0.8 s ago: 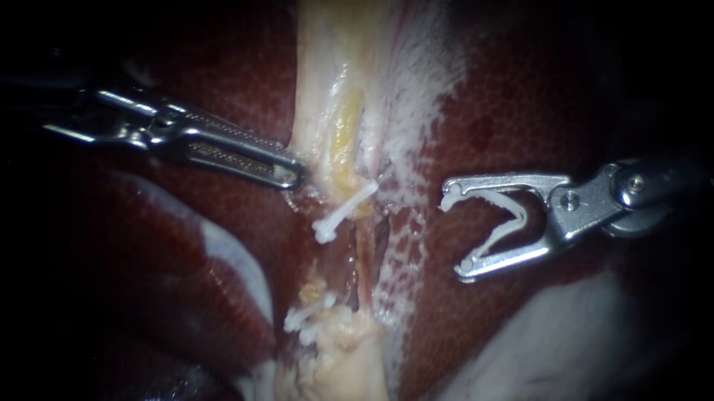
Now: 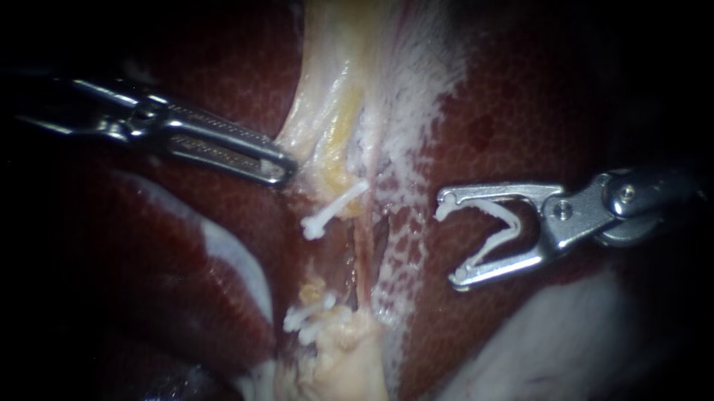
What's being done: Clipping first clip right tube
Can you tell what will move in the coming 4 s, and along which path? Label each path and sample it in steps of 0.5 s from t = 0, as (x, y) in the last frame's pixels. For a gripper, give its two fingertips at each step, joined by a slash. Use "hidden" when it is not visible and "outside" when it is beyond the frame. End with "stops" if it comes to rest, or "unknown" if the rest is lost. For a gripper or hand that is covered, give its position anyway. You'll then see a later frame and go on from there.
white surgical clip: (480, 235) (455, 253) (431, 266) (411, 271) (390, 278) (369, 288) (370, 286) (372, 283) (377, 282)
pale yellowish gallbladder: (339, 94) (331, 96) (325, 98) stops
left gripper: (293, 173)/(288, 163) (276, 152)/(272, 144) (267, 142)/(263, 134) (270, 146)/(266, 138) (272, 148)/(267, 140) stops
right gripper: (438, 197)/(453, 286) (416, 219)/(429, 302) (395, 235)/(405, 312) (376, 244)/(384, 313) (357, 255)/(363, 318) (339, 270)/(341, 331) (336, 281)/(340, 316) (336, 288)/(341, 306) (340, 285)/(345, 304)

